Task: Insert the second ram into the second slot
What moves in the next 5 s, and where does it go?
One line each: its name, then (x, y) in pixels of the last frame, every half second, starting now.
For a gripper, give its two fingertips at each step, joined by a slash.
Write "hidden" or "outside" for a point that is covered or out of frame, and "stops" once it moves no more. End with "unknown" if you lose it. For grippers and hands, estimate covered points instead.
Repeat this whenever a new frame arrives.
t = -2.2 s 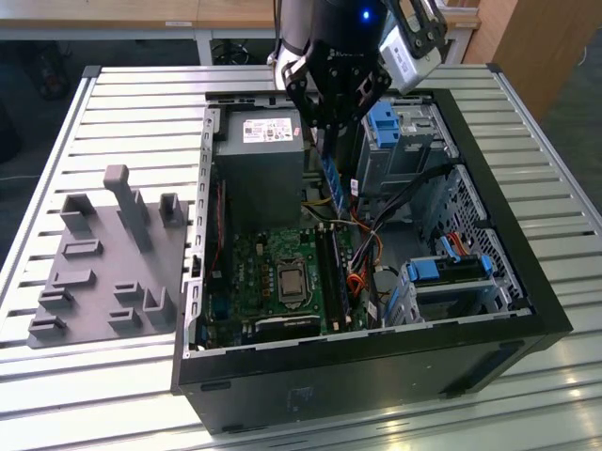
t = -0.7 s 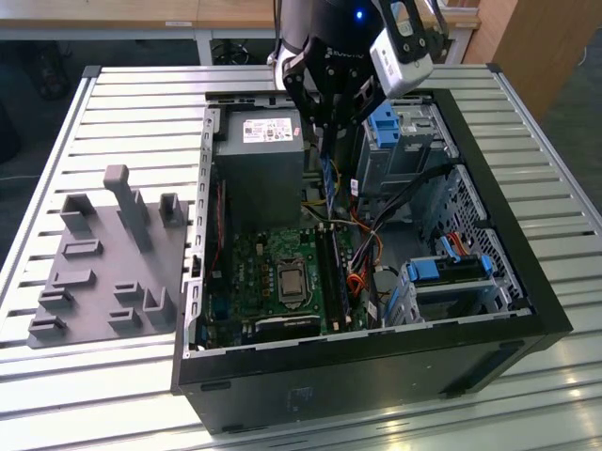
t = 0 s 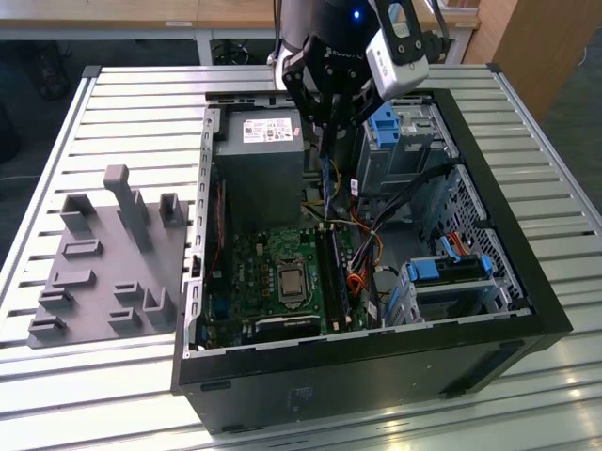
blue RAM stick: (326, 178) (325, 178) (326, 180) (326, 183) (327, 186) (328, 189) (329, 192) (330, 196) stops
black robot gripper: (323, 159)/(328, 159) (323, 159)/(328, 159) (323, 162)/(329, 162) (324, 164)/(329, 164) (324, 167)/(330, 167) (325, 170)/(331, 170) (326, 173)/(332, 173) (326, 176)/(332, 176) stops

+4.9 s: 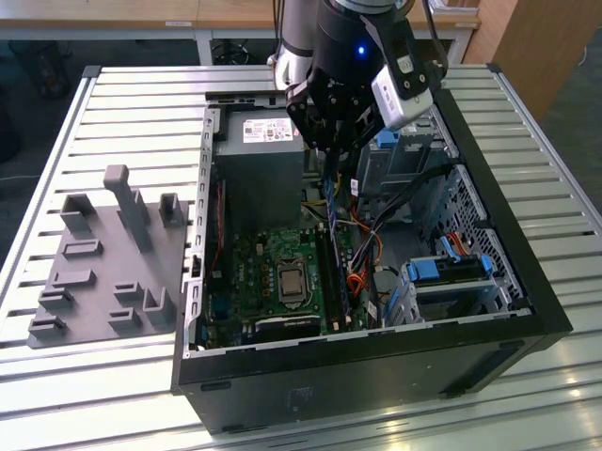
blue RAM stick: (330, 199) (330, 202) (330, 205) (330, 208) (330, 209) (330, 210) (330, 211) (330, 213) (329, 215) stops
black robot gripper: (326, 180)/(332, 180) (326, 183)/(332, 183) (326, 186)/(332, 186) (326, 189)/(332, 189) (326, 190)/(332, 190) (326, 191)/(332, 191) (326, 192)/(332, 192) (326, 194)/(332, 194) (326, 196)/(331, 196) (325, 198)/(331, 198) (325, 201)/(330, 201)

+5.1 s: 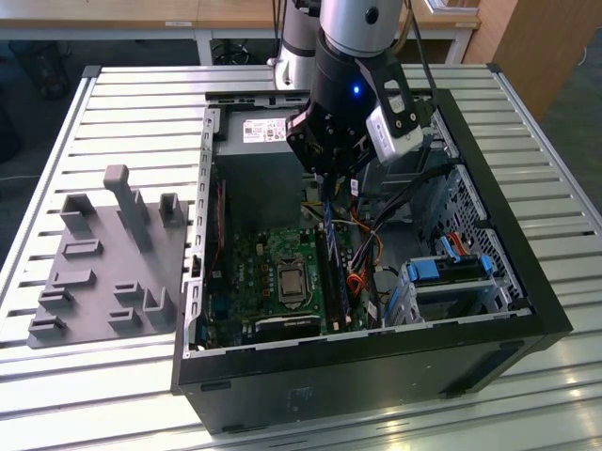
black robot gripper: (325, 202)/(330, 202) (325, 203)/(330, 203) (325, 204)/(330, 204) (325, 204)/(330, 204) (325, 205)/(330, 205) (325, 206)/(330, 206) (325, 207)/(330, 207) (325, 208)/(330, 208) (325, 209)/(330, 209) (325, 210)/(330, 210) (325, 215)/(330, 215)

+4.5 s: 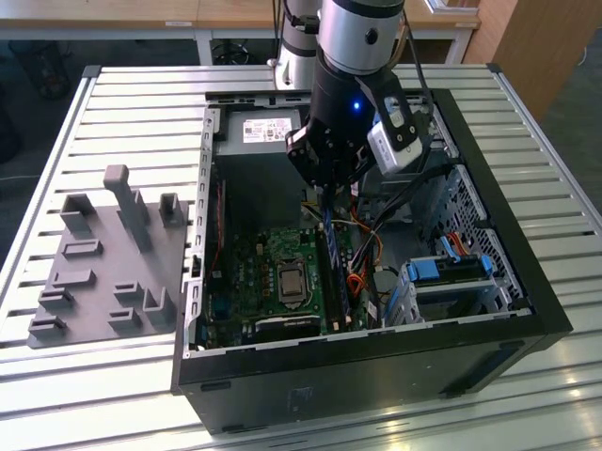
blue RAM stick: (328, 228) (328, 232) (328, 234) (328, 236) (328, 239) (328, 244) (328, 249) (328, 252) (328, 254) (328, 257) (329, 261)
black robot gripper: (325, 210)/(330, 210) (325, 215)/(330, 215) (325, 217)/(330, 217) (325, 220)/(330, 220) (325, 222)/(330, 222) (325, 228)/(330, 228) (325, 233)/(330, 233) (325, 236)/(330, 236) (325, 239)/(330, 239) (325, 242)/(330, 242) (325, 246)/(330, 246)

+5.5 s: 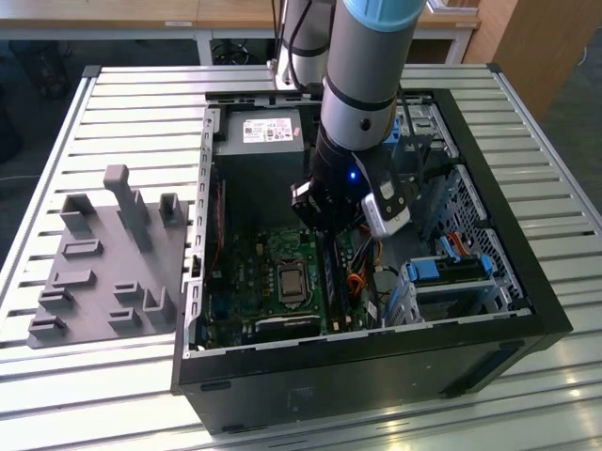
blue RAM stick: (329, 264) (329, 265) (329, 266) (329, 267) (330, 269) (330, 271) (330, 272) (330, 274) stops
black robot gripper: (325, 249)/(331, 249) (325, 250)/(331, 250) (325, 251)/(331, 251) (326, 252)/(331, 252) (326, 254)/(331, 254) (326, 256)/(332, 256) (326, 258)/(332, 258) (327, 259)/(332, 259) stops

